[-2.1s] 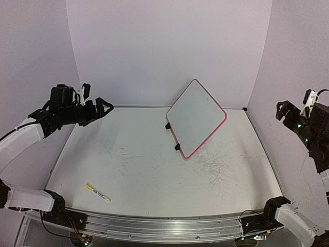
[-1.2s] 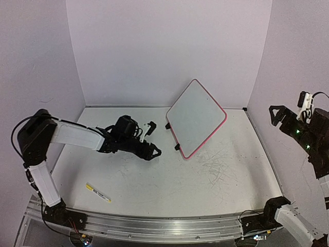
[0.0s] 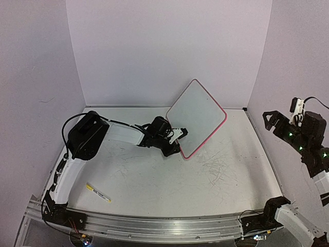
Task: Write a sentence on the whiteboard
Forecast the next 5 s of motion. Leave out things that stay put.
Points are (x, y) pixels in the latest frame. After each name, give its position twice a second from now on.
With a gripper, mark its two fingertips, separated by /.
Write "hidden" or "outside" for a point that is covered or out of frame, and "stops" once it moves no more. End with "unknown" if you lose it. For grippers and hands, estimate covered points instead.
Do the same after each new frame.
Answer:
red-framed whiteboard: (195, 118) (195, 121) (195, 124) (195, 126) (195, 126) (195, 126) (195, 126) (195, 126) (195, 126) (194, 125) (189, 126)
left gripper: (178, 151)/(180, 149) (184, 157)/(186, 154) (189, 162)/(191, 160) (191, 166)/(191, 164) (183, 160)/(180, 157) (165, 150)/(162, 147) (144, 146)/(142, 143) (124, 142)/(123, 139) (120, 142)/(119, 140) (124, 144)/(123, 141) (133, 144)/(132, 141)
right gripper: (263, 115)/(264, 113) (259, 119)/(261, 117) (256, 124)/(258, 121) (252, 129)/(254, 126) (242, 132)/(244, 130) (224, 140)/(226, 137) (204, 150)/(207, 147) (185, 159)/(190, 157) (187, 161)/(191, 159) (190, 160)/(194, 160) (193, 162)/(197, 162)

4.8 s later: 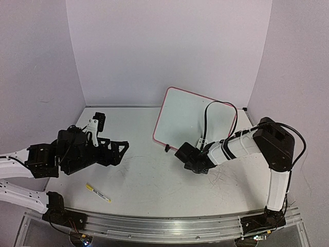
red-framed whiteboard: (193, 125) (185, 128) (172, 134) (173, 137) (175, 137) stops
white marker: (100, 194) (100, 194) (100, 194) (100, 194) (100, 194) (100, 194) (100, 194) (100, 194) (100, 194) (98, 196) (105, 161)
yellow marker cap: (89, 187) (89, 187) (89, 187) (89, 187) (89, 187) (89, 187) hidden hidden hidden hidden (100, 142)
left gripper: (129, 145)/(127, 142) (138, 143)/(137, 140) (141, 139)/(140, 136) (150, 137)/(149, 135) (147, 145)/(146, 143) (112, 171)/(115, 167) (90, 188)/(96, 183) (88, 191)/(94, 185) (89, 190)/(94, 187) (90, 190)/(93, 188) (100, 150)/(101, 148)
right gripper: (192, 160)/(196, 160) (194, 164)/(198, 164) (192, 164)/(196, 163) (196, 165)/(200, 164) (192, 164)/(194, 162) (197, 157)/(199, 155) (206, 149)/(207, 147) (211, 146)/(212, 144) (211, 141)/(213, 139) (210, 136)/(212, 133) (183, 143)/(185, 141)

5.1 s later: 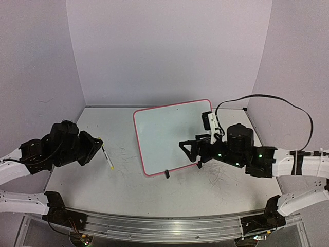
white marker: (106, 155) (120, 143) (131, 140) (142, 143) (169, 148) (174, 162) (174, 163) (175, 162) (177, 155) (178, 138) (178, 135)
yellow marker cap: (100, 142) (114, 129) (124, 126) (132, 129) (155, 138) (158, 156) (158, 157) (159, 156) (160, 151) (161, 136) (161, 133)
left gripper: (102, 144)/(103, 142) (115, 131)/(116, 129) (121, 128)/(123, 122) (121, 132)/(129, 120) (154, 144)/(155, 140) (160, 151)/(160, 147) (164, 162)/(165, 158) (165, 160)/(166, 157) (167, 154)/(167, 151) (168, 138)/(168, 136) (168, 135)/(168, 133)
right gripper: (179, 145)/(180, 142) (137, 142)/(139, 139) (127, 144)/(129, 141) (138, 147)/(141, 145) (168, 154)/(170, 150) (175, 168)/(177, 164) (175, 169)/(177, 165) (176, 167)/(178, 164) (177, 165)/(187, 149) (185, 134)/(187, 131) (180, 133)/(181, 130)

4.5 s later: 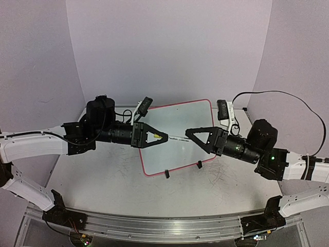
white marker: (178, 138) (178, 135) (178, 132) (177, 129) (177, 129) (188, 130) (214, 124) (213, 119) (208, 121) (199, 120) (191, 119)
yellow marker cap: (161, 136) (161, 133) (160, 130) (160, 128) (159, 128) (148, 129) (105, 127) hidden hidden hidden hidden
left gripper: (168, 138)/(168, 136) (168, 135)/(168, 133) (168, 132)/(168, 130) (168, 130)/(168, 128) (167, 130)/(167, 127) (156, 131)/(156, 128) (112, 132)/(111, 130) (108, 160)/(107, 158) (111, 168)/(109, 167) (120, 159)/(118, 157) (130, 150)/(128, 148)
right gripper: (185, 134)/(187, 131) (180, 133)/(181, 130) (175, 131)/(176, 129) (175, 128)/(176, 125) (174, 129)/(175, 126) (185, 130)/(186, 127) (212, 125)/(213, 122) (211, 120)/(212, 118) (206, 121)/(207, 119) (197, 120)/(198, 118) (188, 119)/(189, 117)

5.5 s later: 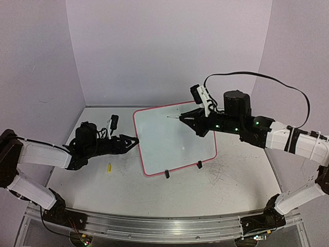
white marker: (182, 118) (177, 117) (174, 117) (173, 118) (174, 116) (176, 114) (179, 110) (180, 101) (169, 112) (166, 115) (161, 116)
right gripper: (179, 118)/(180, 116) (175, 118)/(176, 115) (172, 118)/(173, 115) (171, 119)/(172, 116) (172, 117)/(173, 115) (173, 115)/(174, 113) (176, 110)/(177, 108) (177, 102)/(178, 99) (166, 112)/(168, 110) (164, 115)/(165, 113) (158, 117)/(160, 114)

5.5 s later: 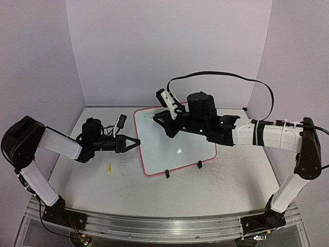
white marker: (155, 118) (150, 126) (150, 126) (149, 126) (150, 125) (150, 125) (149, 128) (149, 132) (150, 131) stops
right gripper: (153, 119)/(154, 116) (147, 127)/(149, 124) (147, 126)/(149, 124) (147, 126)/(148, 124) (148, 126)/(149, 123) (148, 126)/(149, 123) (147, 128)/(149, 126) (147, 132)/(149, 130) (147, 131)/(149, 129) stops

